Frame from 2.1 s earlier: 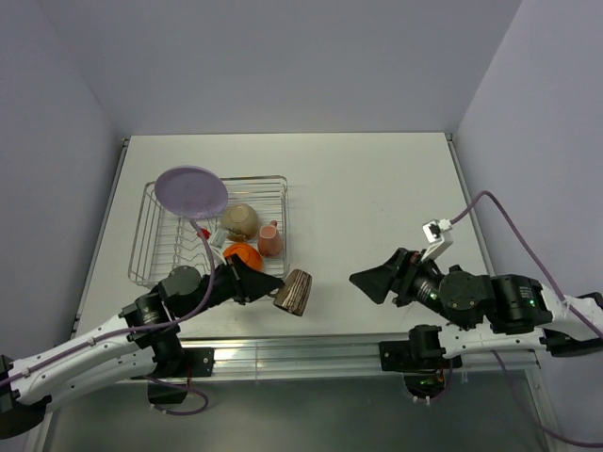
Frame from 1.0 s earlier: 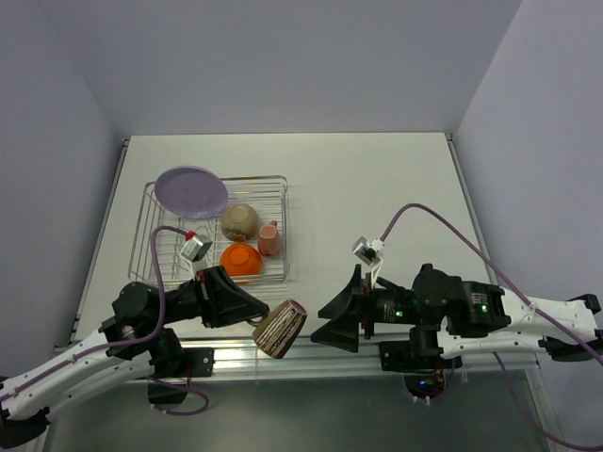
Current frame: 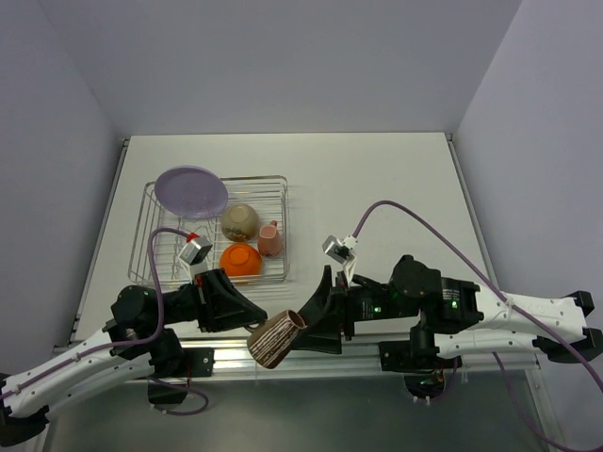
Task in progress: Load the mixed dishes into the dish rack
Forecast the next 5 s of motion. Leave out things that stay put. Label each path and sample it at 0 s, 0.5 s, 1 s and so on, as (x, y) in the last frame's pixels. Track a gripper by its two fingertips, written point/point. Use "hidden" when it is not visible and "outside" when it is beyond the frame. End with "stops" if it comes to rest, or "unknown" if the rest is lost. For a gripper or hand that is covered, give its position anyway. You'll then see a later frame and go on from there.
brown striped mug: (276, 338) (274, 328) (272, 318) (270, 307) (245, 253) (209, 220) (181, 221) (164, 237) (149, 258) hidden hidden
robot's left gripper: (266, 313)/(264, 315) (267, 316)/(266, 317) (266, 310)/(244, 327) (227, 265)/(242, 258) (175, 250)/(206, 231) (139, 232)/(173, 207) (75, 228)/(102, 197) (86, 217)/(118, 188) (87, 218)/(117, 191) (92, 216)/(122, 191) (95, 215)/(125, 190)
robot's right gripper: (289, 343)/(289, 322) (281, 341)/(282, 325) (280, 337)/(282, 322) (275, 309)/(285, 297) (252, 251)/(272, 243) (203, 216)/(225, 208) (175, 217)/(194, 207) (157, 238)/(174, 224) (143, 264)/(156, 246) (149, 264)/(162, 246) (154, 265)/(165, 247)

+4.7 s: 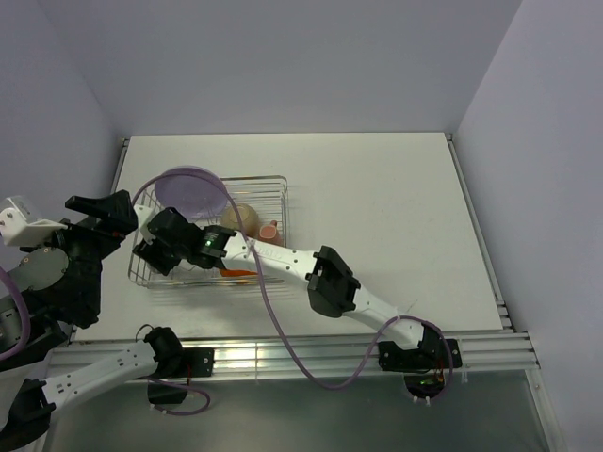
robot's left gripper: (93, 216)/(124, 191) (95, 215)/(125, 190) (99, 215)/(129, 191) (102, 214)/(132, 190) (107, 212)/(138, 188) (109, 213)/(140, 189) (141, 211)/(142, 211) (154, 206)/(154, 206) (153, 222)/(153, 222) (153, 227)/(153, 227) (153, 232)/(153, 232)
robot's right gripper: (152, 264)/(164, 246) (154, 265)/(166, 247) (155, 265)/(166, 247) (148, 264)/(166, 236) (154, 263)/(174, 236) (174, 260)/(197, 235) (233, 239)/(255, 228) (325, 226)/(325, 226) (348, 235)/(348, 235) (352, 239)/(352, 239) (353, 239)/(353, 239)

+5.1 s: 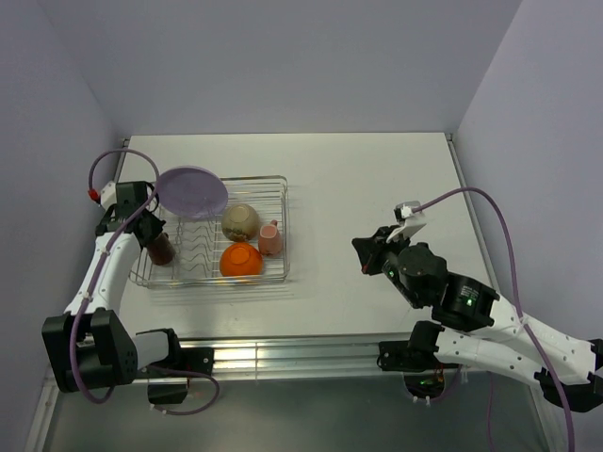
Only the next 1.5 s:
robot's left gripper: (153, 233)/(153, 233) (152, 240)/(152, 240) (143, 258)/(158, 240) (142, 252)/(165, 225)
robot's right gripper: (354, 239)/(354, 239) (351, 244)/(351, 244) (340, 249)/(355, 246) (320, 262)/(351, 255)

